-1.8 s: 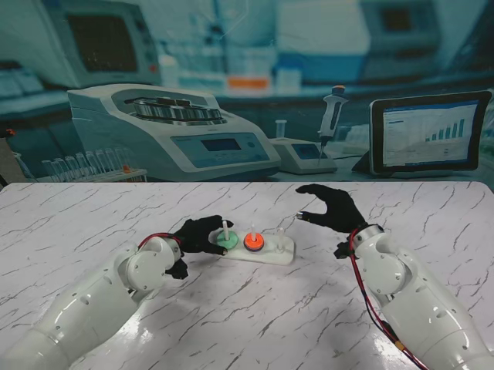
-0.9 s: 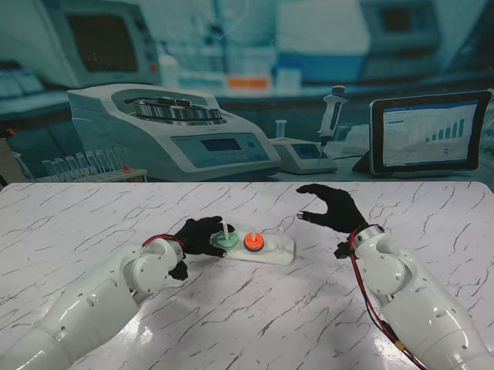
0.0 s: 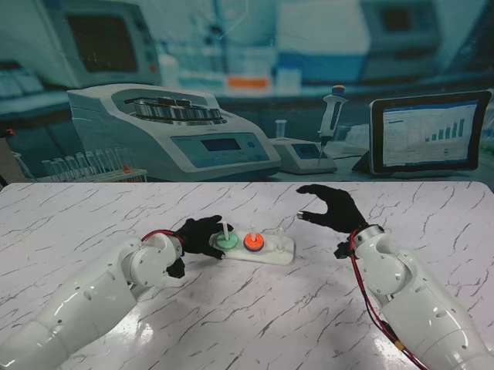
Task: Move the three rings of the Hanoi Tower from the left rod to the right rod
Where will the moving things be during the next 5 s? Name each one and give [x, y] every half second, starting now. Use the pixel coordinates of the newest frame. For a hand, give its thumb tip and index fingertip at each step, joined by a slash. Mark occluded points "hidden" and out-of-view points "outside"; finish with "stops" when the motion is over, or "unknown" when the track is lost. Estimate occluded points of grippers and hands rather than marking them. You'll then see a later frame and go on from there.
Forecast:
green ring: [227, 240] [227, 240] [227, 239] [228, 239] [226, 237] [224, 236] [224, 232] [224, 227] [229, 223] [241, 219] [258, 218]
left hand: [223, 257]/[232, 229] [225, 254]/[231, 229] [226, 253]/[230, 229] [226, 251]/[230, 228] [224, 249]/[229, 226] [222, 250]/[227, 226] [221, 246]/[226, 222] [221, 241]/[226, 216] [225, 236]/[231, 212] [237, 232]/[243, 207] [253, 231]/[260, 207]
right hand: [298, 215]/[297, 190] [299, 215]/[298, 190] [299, 215]/[298, 190] [299, 215]/[299, 190] [299, 215]/[299, 191] [299, 215]/[299, 191] [299, 215]/[298, 191] [299, 216]/[298, 192] [301, 215]/[300, 191] [306, 213]/[305, 188] [311, 209]/[312, 185]

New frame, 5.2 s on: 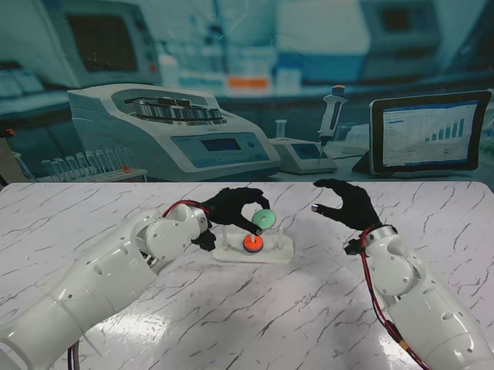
green ring: [264, 219] [272, 221] [278, 222] [280, 227] [281, 228] [281, 228] [279, 230] [278, 233] [278, 245] stops
left hand: [259, 232]/[266, 208] [267, 234]/[274, 210] [273, 234]/[280, 211] [275, 238]/[283, 215] [276, 240]/[284, 217] [275, 240]/[284, 218] [273, 241]/[282, 219] [273, 243]/[285, 220] [272, 238]/[284, 213] [268, 231]/[279, 205] [254, 235]/[263, 209]

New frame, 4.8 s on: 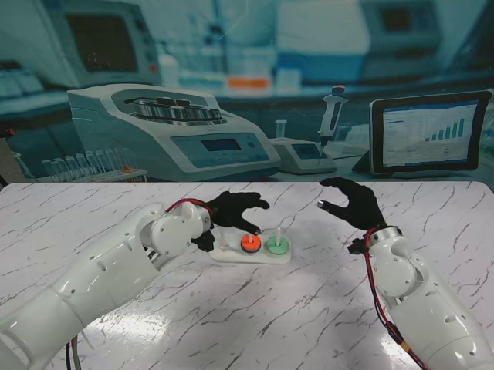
orange ring: [251, 242] [251, 242] [251, 242] [251, 242] [251, 242] [251, 242] [251, 242] [252, 240] [253, 237] [250, 227] [246, 216]
left hand: [258, 232]/[268, 207] [247, 241]/[254, 213] [243, 247]/[250, 218] [245, 251]/[253, 223] [246, 254]/[256, 227] [245, 255]/[257, 230] [246, 253]/[258, 231] [247, 251]/[258, 231] [247, 248]/[258, 227] [244, 239]/[254, 218] [240, 229]/[249, 206]

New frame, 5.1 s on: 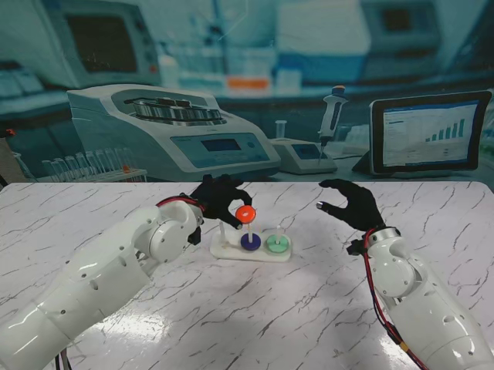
orange ring: [245, 214] [231, 210] [224, 213] [222, 217] [221, 219] [221, 220] [221, 222] [221, 224] [222, 227] [222, 231] [223, 237]
left hand: [239, 227]/[249, 204] [225, 222]/[234, 200] [218, 225]/[227, 203] [216, 228]/[225, 207] [216, 230]/[224, 209] [215, 231]/[224, 210] [215, 233]/[223, 212] [215, 236]/[223, 214] [216, 238]/[224, 215] [217, 238]/[223, 210] [212, 236]/[221, 209]

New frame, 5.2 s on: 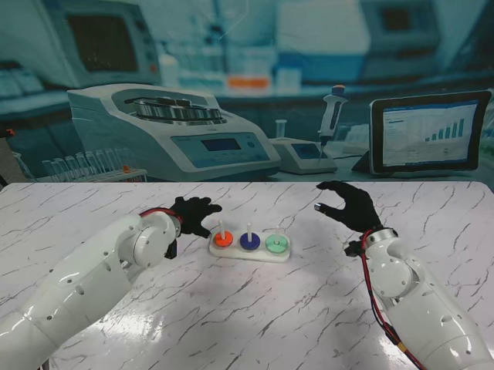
left hand: [210, 235]/[220, 209] [222, 231]/[228, 201] [238, 233]/[242, 202] [245, 239]/[249, 209] [245, 245]/[249, 216] [243, 245]/[250, 214] [244, 245]/[253, 214] [243, 249]/[255, 219] [242, 252]/[256, 224] [241, 252]/[258, 228] [241, 251]/[258, 230]

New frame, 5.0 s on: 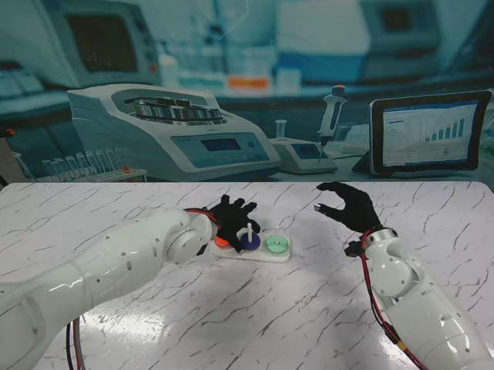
purple ring: [250, 241] [251, 242] [252, 242] [253, 243] [252, 241] [251, 235] [250, 226] [249, 220] [253, 217] [265, 220] [273, 224]
left hand: [241, 251]/[258, 230] [243, 253]/[259, 232] [244, 253]/[261, 232] [245, 252]/[261, 233] [244, 250]/[259, 231] [243, 245]/[258, 226] [241, 236]/[255, 216] [240, 231]/[254, 210] [245, 228]/[260, 207] [256, 231]/[272, 210] [263, 234]/[279, 214]

